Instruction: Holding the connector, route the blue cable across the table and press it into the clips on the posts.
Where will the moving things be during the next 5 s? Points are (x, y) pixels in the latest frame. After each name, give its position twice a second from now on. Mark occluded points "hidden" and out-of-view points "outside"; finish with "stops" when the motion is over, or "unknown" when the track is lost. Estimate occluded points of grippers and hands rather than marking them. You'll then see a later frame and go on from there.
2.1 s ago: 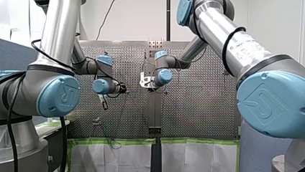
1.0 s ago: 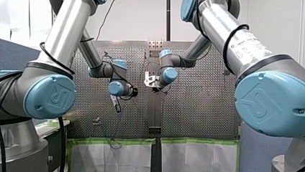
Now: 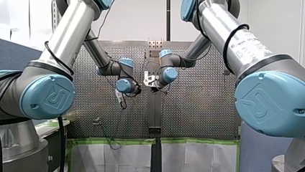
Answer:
blue cable with connector: (117, 119) (117, 119) (118, 118) (118, 112) (117, 107) (117, 103) (118, 100) (119, 97) (120, 94) stops
robot's left gripper: (140, 88) (140, 96) (139, 96) (139, 87) (137, 74) (135, 58) (138, 59) (137, 56) (138, 60) (138, 62) (138, 59)
robot's right gripper: (153, 89) (152, 89) (152, 89) (153, 79) (154, 62) (154, 49) (156, 51) (157, 51) (162, 53) (165, 53) (168, 54)

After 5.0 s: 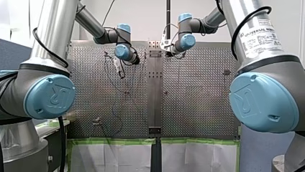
robot's left gripper: (138, 59) (139, 55) (145, 46) (158, 45) (161, 48) (160, 49) (157, 53) (156, 53) (158, 61) (156, 69) (157, 76)
robot's right gripper: (168, 54) (170, 52) (172, 50) (173, 51) (173, 50) (173, 50) (173, 51) (173, 51) (172, 57) (173, 67) (175, 76)

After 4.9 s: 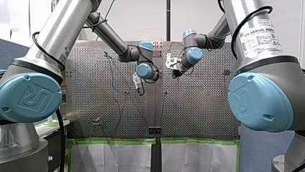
blue cable with connector: (126, 93) (127, 93) (128, 91) (129, 89) (130, 89) (131, 88) (132, 88) stops
robot's left gripper: (157, 75) (157, 90) (158, 93) (161, 94) (158, 98) (157, 93) (157, 94) (158, 92) (166, 91) (178, 88) (178, 95)
robot's right gripper: (174, 75) (176, 83) (178, 87) (182, 91) (186, 92) (188, 91) (191, 90) (194, 91) (198, 94) stops

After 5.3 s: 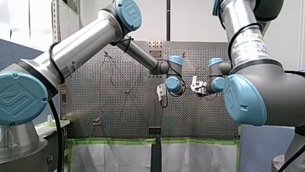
blue cable with connector: (134, 87) (134, 87) (134, 87) (134, 86) (135, 83) (135, 81) stops
robot's left gripper: (179, 89) (180, 93) (179, 92) (178, 92) (180, 78) (180, 66) (178, 59) (177, 58) (173, 57) (175, 58) (177, 61)
robot's right gripper: (199, 93) (199, 93) (199, 93) (198, 87) (197, 71) (197, 57) (196, 55) (196, 51) stops

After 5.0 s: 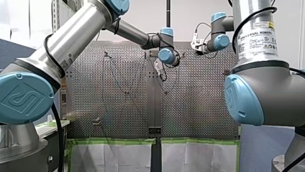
robot's left gripper: (177, 61) (179, 57) (176, 47) (167, 37) (165, 62) (163, 79) (159, 87) (154, 93) (148, 99) stops

